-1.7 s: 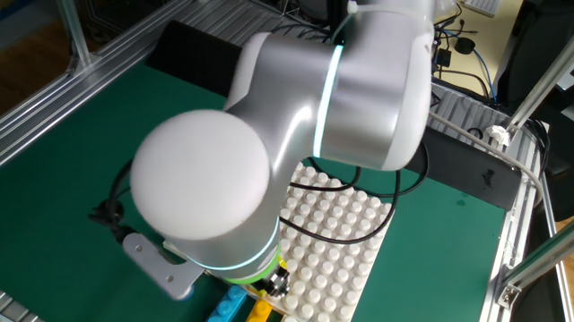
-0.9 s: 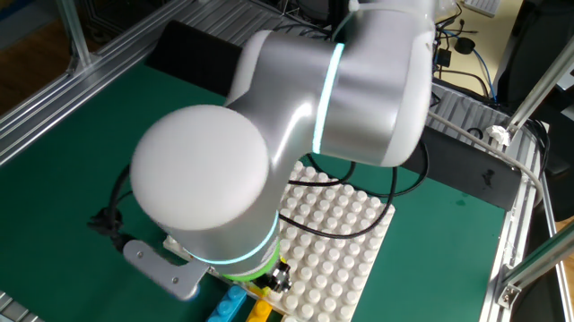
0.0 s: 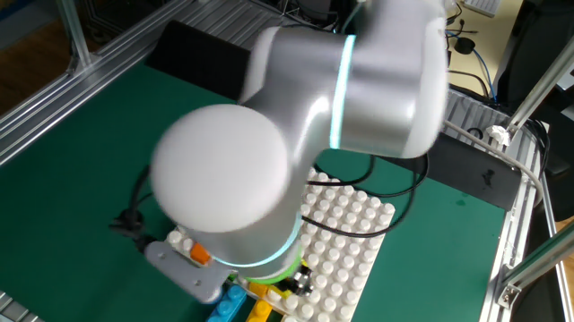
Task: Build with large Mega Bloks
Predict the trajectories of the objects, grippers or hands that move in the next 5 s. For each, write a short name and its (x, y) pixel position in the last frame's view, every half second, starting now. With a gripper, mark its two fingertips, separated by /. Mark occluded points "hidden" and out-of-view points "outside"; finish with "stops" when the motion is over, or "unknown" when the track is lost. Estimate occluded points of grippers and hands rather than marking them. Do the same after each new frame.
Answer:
yellow square block: (286, 276) (302, 289) (309, 294) (303, 301) (301, 303) (300, 301) stops
gripper: (298, 286)/(270, 267) (317, 299)/(290, 278) (322, 306)/(295, 285) (320, 314)/(293, 294) (317, 310)/(289, 292) (316, 312)/(287, 295) (318, 308)/(290, 292) (318, 311)/(289, 295) (317, 312)/(289, 295) (317, 312)/(289, 296) (322, 314)/(285, 292)

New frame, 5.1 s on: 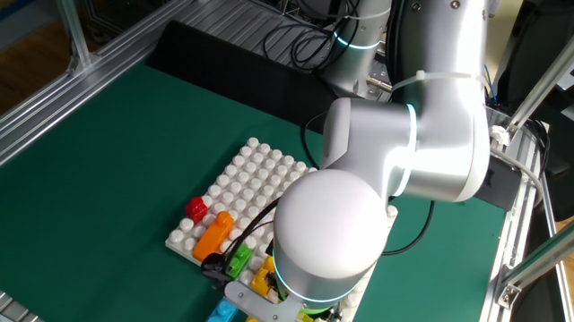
gripper: (322, 314)/(285, 292) (323, 309)/(285, 287) (323, 303)/(286, 283) (312, 298)/(292, 287) (303, 296)/(291, 290) (302, 297)/(291, 291) (303, 298)/(291, 292) (304, 296)/(293, 290) (307, 293)/(287, 281) outside/(241, 298) (258, 318)/(226, 300)

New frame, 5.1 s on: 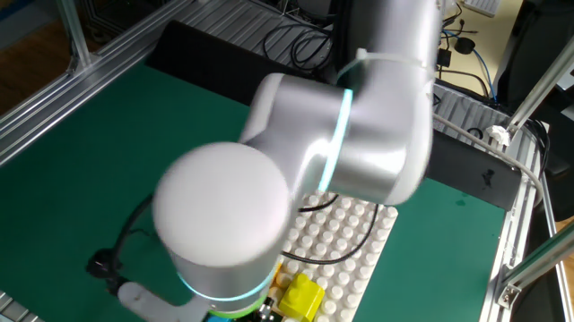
long blue block: (225, 309) hidden hidden hidden hidden (225, 309) (225, 309) (232, 310) (244, 312) (265, 312) (295, 303)
gripper: (255, 318)/(225, 300) outside/(210, 312) (237, 320)/(208, 306) outside/(205, 313) (234, 320)/(204, 308) (224, 320)/(201, 309) (223, 318)/(205, 308) outside/(211, 314) outside/(220, 320) outside outside/(265, 312)

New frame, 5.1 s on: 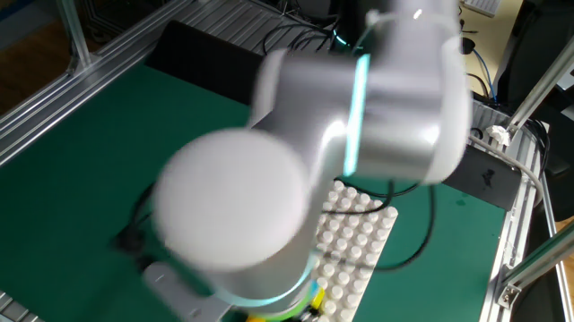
long blue block: (301, 301) hidden hidden (331, 306) hidden hidden hidden hidden hidden hidden hidden
gripper: (293, 316)/(279, 304) (317, 313)/(303, 301) (335, 308)/(320, 297) (350, 320)/(334, 310) (352, 319)/(337, 310) outside/(339, 314) outside/(337, 318) stops

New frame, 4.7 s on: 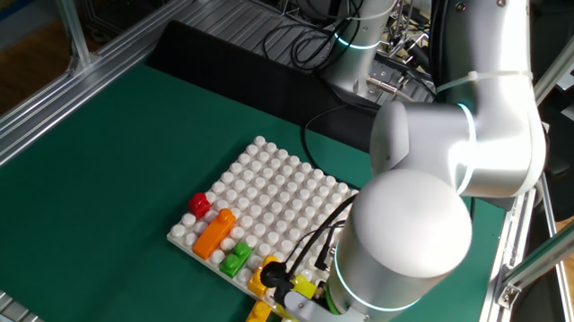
gripper: outside/(335, 320) outside/(333, 319) outside/(332, 309) (355, 320)/(339, 311) (353, 320)/(341, 314) outside/(341, 315) (351, 320)/(340, 314) (352, 319)/(341, 312) (362, 320)/(336, 303) (365, 315)/(332, 289) (364, 316)/(329, 289)

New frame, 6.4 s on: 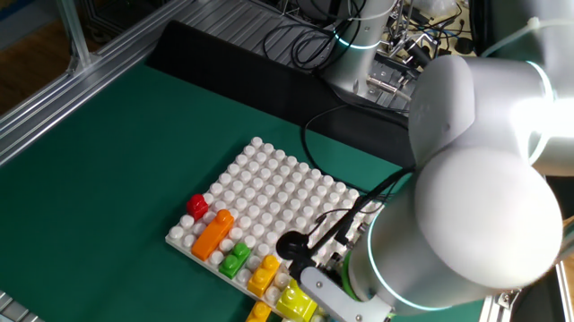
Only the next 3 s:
gripper: (363, 312)/(329, 286) (331, 289)/(306, 268) (315, 275)/(312, 273) (314, 271)/(314, 271) stops

